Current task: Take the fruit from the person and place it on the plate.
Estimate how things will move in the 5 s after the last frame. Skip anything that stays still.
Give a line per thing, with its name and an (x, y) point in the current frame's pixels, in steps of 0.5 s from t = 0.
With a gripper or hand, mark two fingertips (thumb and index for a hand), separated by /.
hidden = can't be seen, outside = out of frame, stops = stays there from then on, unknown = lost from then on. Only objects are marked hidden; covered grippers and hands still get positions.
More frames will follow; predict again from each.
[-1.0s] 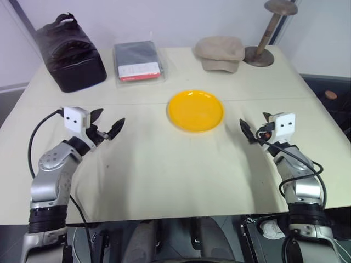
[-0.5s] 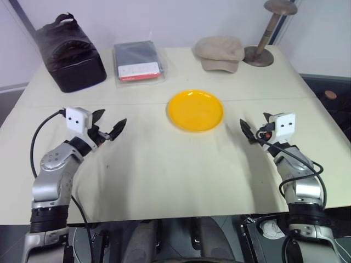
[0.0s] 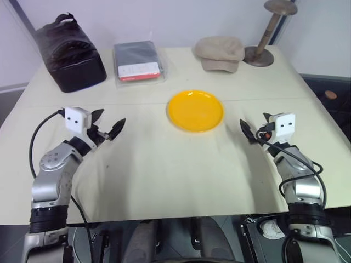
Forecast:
orange-yellow toy fruit: hidden hidden (231, 69) (234, 71) (234, 71) (234, 69) (235, 70) (234, 72) (219, 85) (206, 102) (197, 114)
left gripper: (104, 109)/(126, 118) (104, 109)/(125, 118) (103, 110)/(125, 118) (109, 93)/(125, 109) (122, 89)/(135, 108) (126, 98)/(138, 117) (127, 104)/(139, 123) (127, 105)/(139, 124) (125, 107)/(139, 126) (123, 109)/(138, 127) (119, 108)/(135, 124)
right gripper: (240, 119)/(263, 113) (240, 119)/(263, 113) (240, 119)/(263, 113) (240, 119)/(263, 113) (240, 99)/(264, 90) (228, 82)/(250, 73) (219, 72)/(243, 63) (219, 69)/(241, 62) (205, 78)/(226, 70) (192, 88)/(211, 79) (195, 81)/(216, 70)
human hand: outside outside (236, 60)/(214, 66) (237, 62)/(215, 69) (237, 61)/(215, 71) (237, 59)/(215, 68) (239, 61)/(215, 71) (240, 58)/(214, 72) (266, 68)/(258, 75) (312, 97)/(312, 99) (340, 116)/(344, 116)

